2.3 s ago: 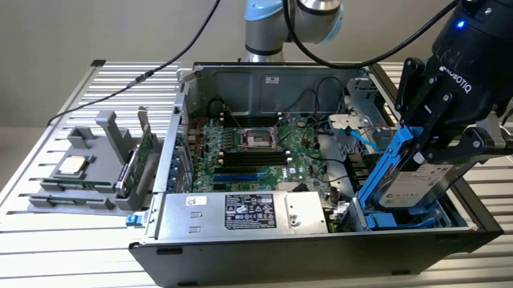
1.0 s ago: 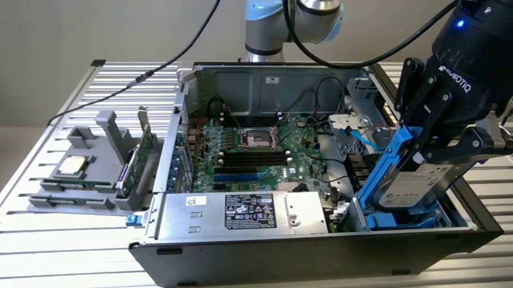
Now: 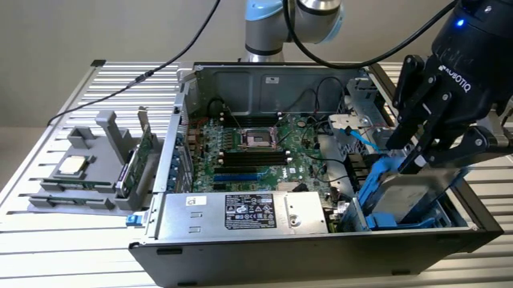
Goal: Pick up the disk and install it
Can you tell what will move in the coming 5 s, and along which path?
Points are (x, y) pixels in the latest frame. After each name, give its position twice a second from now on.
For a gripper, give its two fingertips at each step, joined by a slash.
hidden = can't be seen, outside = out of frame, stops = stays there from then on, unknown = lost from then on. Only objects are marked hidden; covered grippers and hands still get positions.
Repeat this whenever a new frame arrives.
hard disk in blue caddy: (405, 193) (402, 198) (398, 203) (395, 208) (392, 213) stops
gripper: (405, 169)/(394, 150) (410, 175)/(392, 143) (411, 176)/(391, 140) (411, 176)/(391, 141) (411, 177)/(391, 141) (408, 173)/(392, 146) (403, 167)/(394, 153) (399, 161)/(397, 158) stops

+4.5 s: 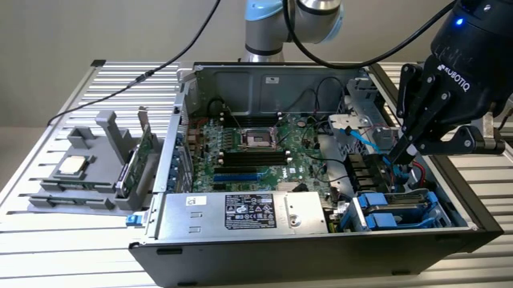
gripper: (398, 160)/(398, 160) (398, 160)/(398, 160) (398, 160)/(398, 160) (398, 160)/(398, 160) (398, 160)/(398, 160) (401, 165)/(396, 155) (404, 169)/(394, 151) (410, 168)/(400, 151) (416, 166)/(406, 149) stops

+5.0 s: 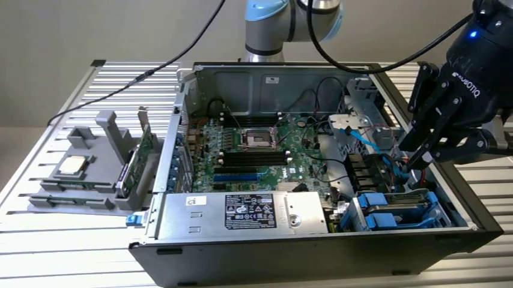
gripper: (415, 166)/(407, 150) (411, 166)/(405, 150) (408, 166)/(404, 150) (405, 165)/(403, 149) (403, 164)/(402, 149) (400, 164)/(401, 149) (399, 163)/(401, 149) (397, 163)/(401, 149) stops

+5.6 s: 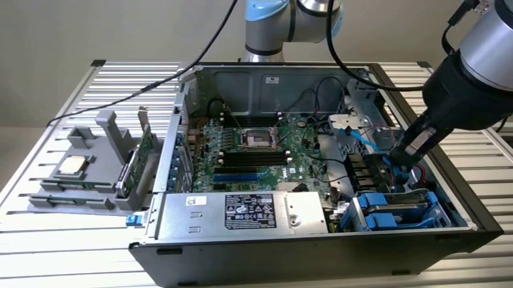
gripper: (395, 162)/(405, 151) (395, 162)/(406, 152) (396, 162)/(408, 153) (398, 161)/(411, 153) (401, 160)/(415, 151) (404, 158)/(419, 150) (406, 158)/(422, 151) (409, 159)/(425, 152) (412, 160)/(429, 155) stops

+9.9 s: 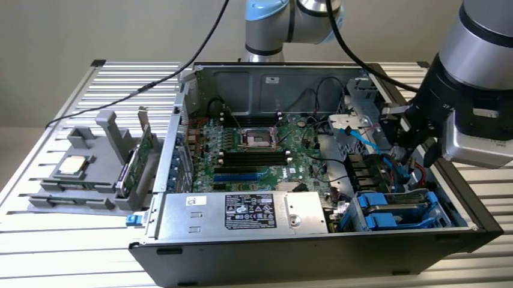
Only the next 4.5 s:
gripper: (406, 158)/(427, 162) (407, 160)/(428, 166) (408, 161)/(429, 167) (408, 161)/(429, 168) (412, 162)/(426, 167) (415, 164)/(423, 166) (416, 164)/(423, 167) (416, 165)/(421, 166) (416, 165)/(420, 166) (412, 164)/(422, 167)

